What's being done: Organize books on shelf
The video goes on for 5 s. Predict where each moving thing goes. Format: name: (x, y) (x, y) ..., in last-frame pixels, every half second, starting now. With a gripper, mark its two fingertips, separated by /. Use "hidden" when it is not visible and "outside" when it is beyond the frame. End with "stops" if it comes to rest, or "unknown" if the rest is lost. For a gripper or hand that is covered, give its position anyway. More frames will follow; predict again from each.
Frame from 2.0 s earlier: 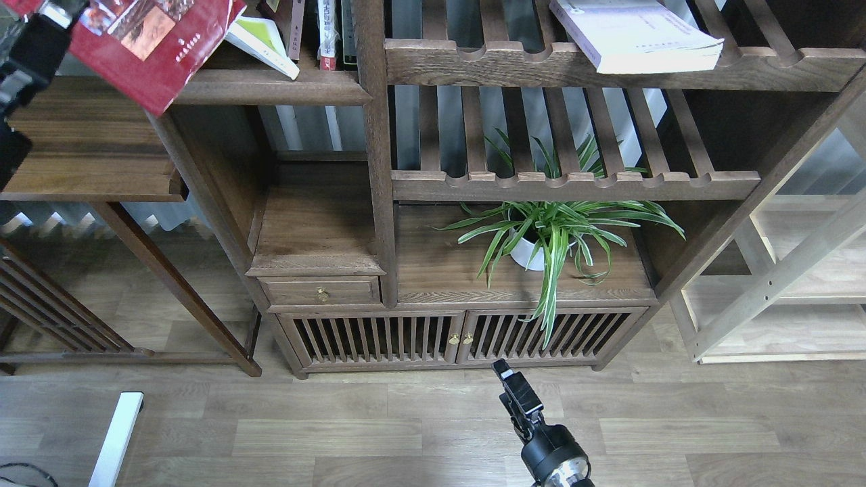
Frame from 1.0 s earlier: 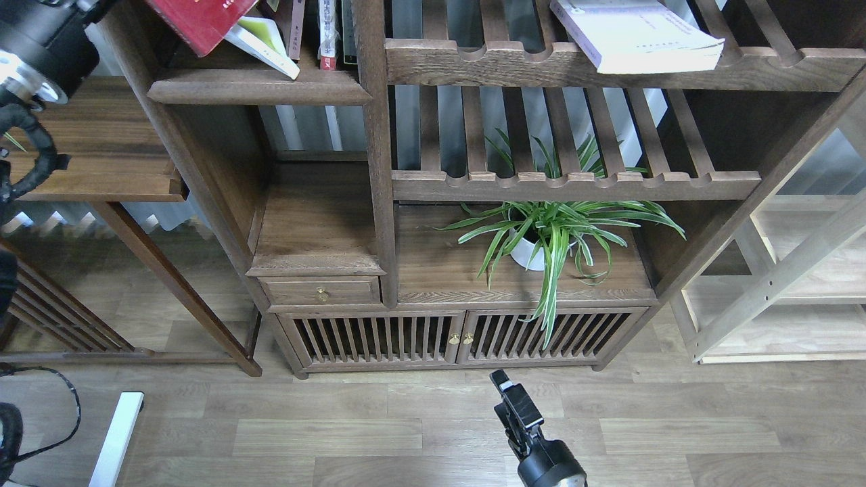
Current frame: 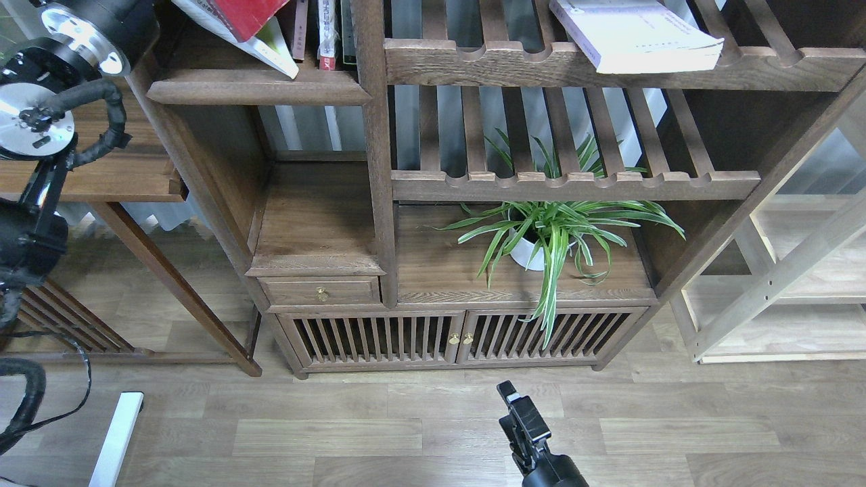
red book: (241, 0) (257, 6) (257, 16) (248, 27) (241, 35) stops
robot's left gripper: outside outside outside outside outside outside outside/(231, 4) (205, 120)/(267, 179) (227, 165)/(295, 206) (268, 233)/(323, 270) (218, 246)/(272, 278)
robot's right gripper: (529, 394)/(480, 416) (530, 397)/(481, 419) (530, 397)/(481, 419) (531, 397)/(482, 420) (530, 397)/(481, 420) (541, 383)/(492, 402) (548, 349)/(497, 366) (565, 307)/(513, 319) (570, 317)/(518, 327) (567, 276)/(513, 285) (631, 219)/(573, 218)

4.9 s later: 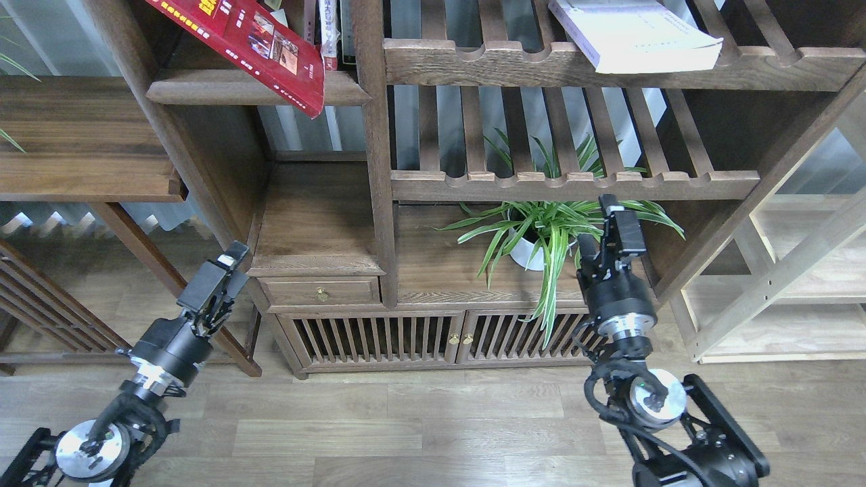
robot's left gripper: (226, 243)/(281, 276) (222, 242)/(273, 273) (229, 239)/(278, 270) (237, 233)/(283, 268) (238, 212)/(285, 247) (238, 200)/(285, 236) (237, 207)/(282, 242) (238, 201)/(282, 236) (240, 197)/(284, 233) stops
robot's right gripper: (620, 223)/(562, 223) (645, 172)/(583, 174) (653, 145)/(589, 150) (666, 143)/(601, 152) (671, 193)/(608, 203) (636, 249)/(577, 255) (704, 194)/(638, 200) (676, 150)/(611, 167) (682, 102)/(613, 123) (681, 68)/(610, 90) (680, 58)/(610, 79)

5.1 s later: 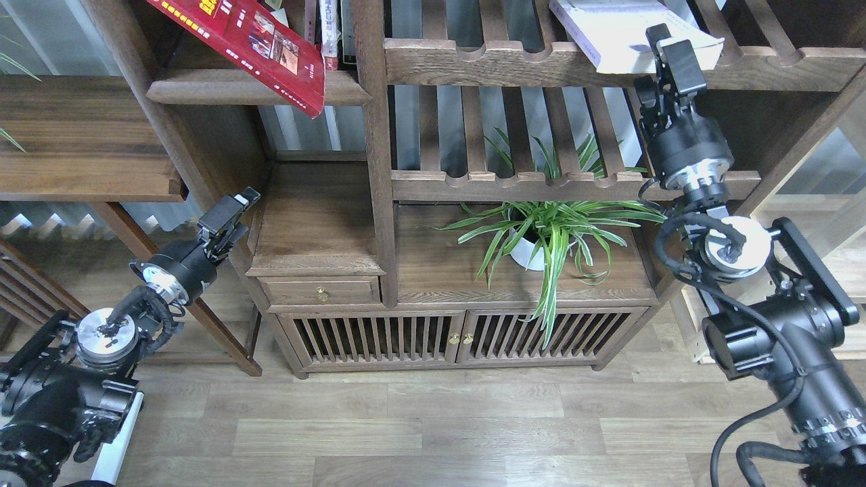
pale lavender book: (633, 27) (633, 27) (632, 21) (636, 11) (642, 16) (648, 59) (640, 112) (591, 186) (520, 203) (475, 226) (452, 244)
robot's left gripper: (235, 194)/(280, 229) (228, 189)/(276, 221) (226, 188)/(274, 220) (226, 191)/(274, 223) (227, 189)/(275, 221) (241, 170)/(290, 203) (336, 157)/(379, 202) (387, 195)/(426, 246) (390, 209)/(430, 260) (398, 220)/(439, 269) (408, 242)/(440, 281)
robot's right gripper: (681, 50)/(611, 71) (675, 45)/(619, 62) (661, 32)/(632, 40) (664, 28)/(656, 30) (661, 37)/(656, 38) (661, 116)/(657, 116) (655, 168)/(652, 168) (611, 221)/(609, 221) (538, 238)/(536, 239) (496, 261)/(494, 263) (477, 277)/(474, 278)

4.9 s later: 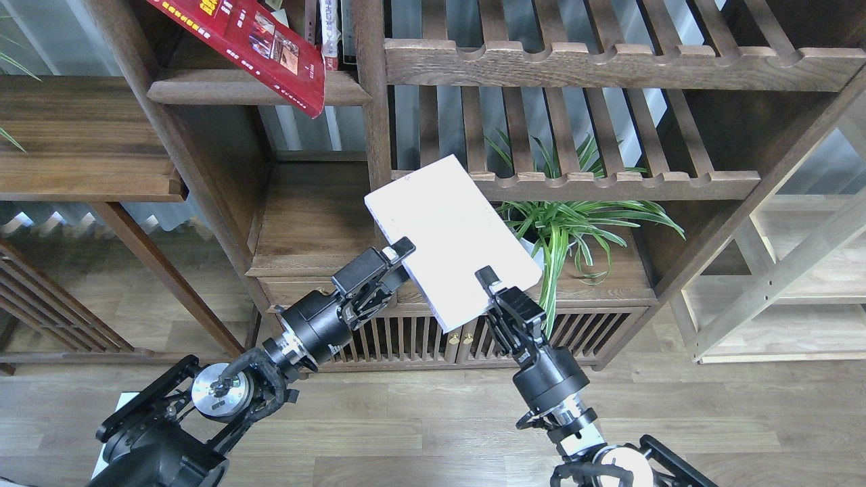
pale lavender book: (452, 242) (451, 250) (451, 257) (448, 263) (444, 267) (408, 256) (372, 266) (324, 260) (289, 229) (263, 166) (216, 100)
robot's left gripper: (404, 239)/(439, 281) (422, 252)/(442, 277) (427, 256)/(437, 269) (435, 271)/(438, 275) (433, 285)/(434, 286) (397, 276)/(397, 276) (372, 285)/(373, 286) (318, 293)/(319, 293) (295, 255)/(295, 256) (269, 206)/(269, 207) (225, 129)/(226, 130)
robot's right gripper: (479, 274)/(477, 275) (476, 279)/(474, 281) (479, 291)/(476, 292) (477, 295)/(475, 296) (482, 292)/(476, 296) (510, 286)/(471, 306) (545, 297)/(496, 319) (568, 293)/(517, 313) (582, 303)/(530, 323) stops

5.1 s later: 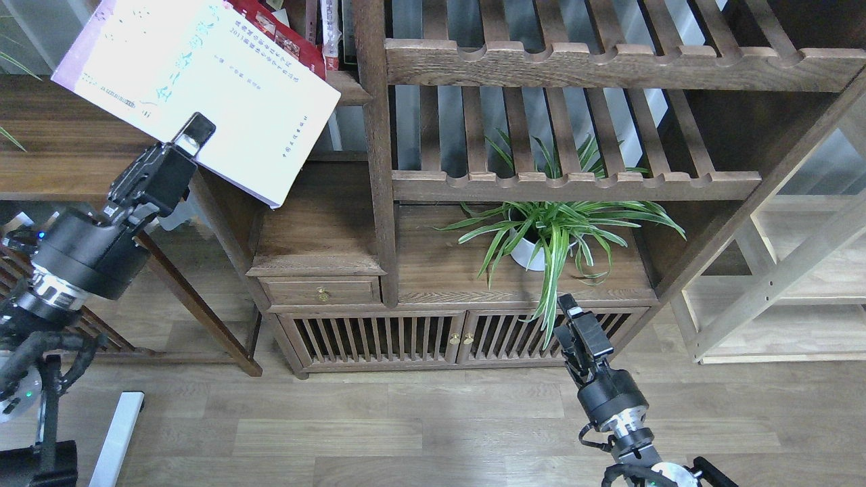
pale lavender book: (198, 82) (249, 158) (245, 184) (262, 183) (253, 136) (174, 105) (223, 142) (208, 55) (151, 6) (151, 0) (202, 0)
robot's left gripper: (220, 123)/(221, 124) (259, 200)/(260, 201) (253, 220)/(254, 221) (275, 220)/(275, 220) (259, 172)/(260, 173) (180, 146)/(181, 147) (245, 189)/(245, 189) (229, 77)/(230, 78) outside outside outside

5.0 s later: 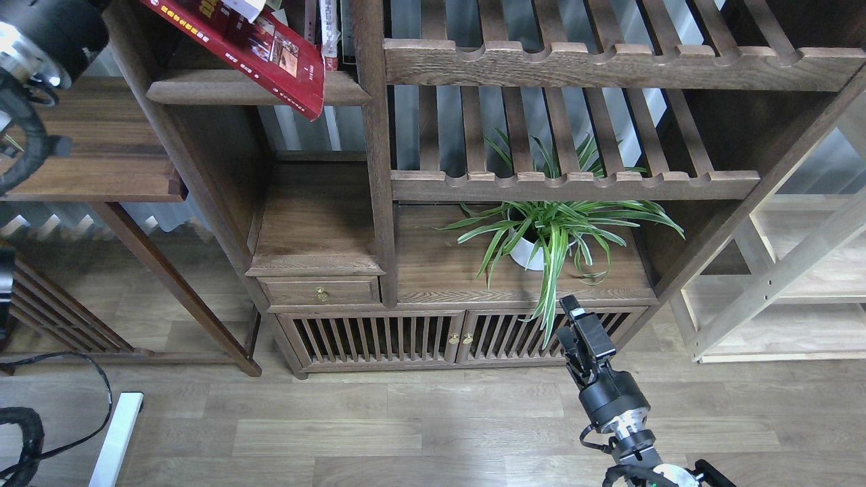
red book: (241, 38) (241, 38) (241, 38) (248, 51) (261, 205) (336, 390) (349, 409) stops
pale lavender book: (203, 0) (216, 0) (219, 0) (241, 0) (246, 0) (265, 0) (266, 0) (269, 0) (277, 0) (255, 17) (249, 18)
robot's right gripper: (590, 307)/(538, 326) (589, 300)/(537, 318) (587, 297)/(536, 316) (590, 293)/(537, 311) (596, 295)/(544, 313) (604, 293)/(551, 309) (606, 293)/(553, 308) (616, 288)/(562, 302) (610, 289)/(557, 304) (605, 288)/(552, 303) (585, 294)/(534, 310)

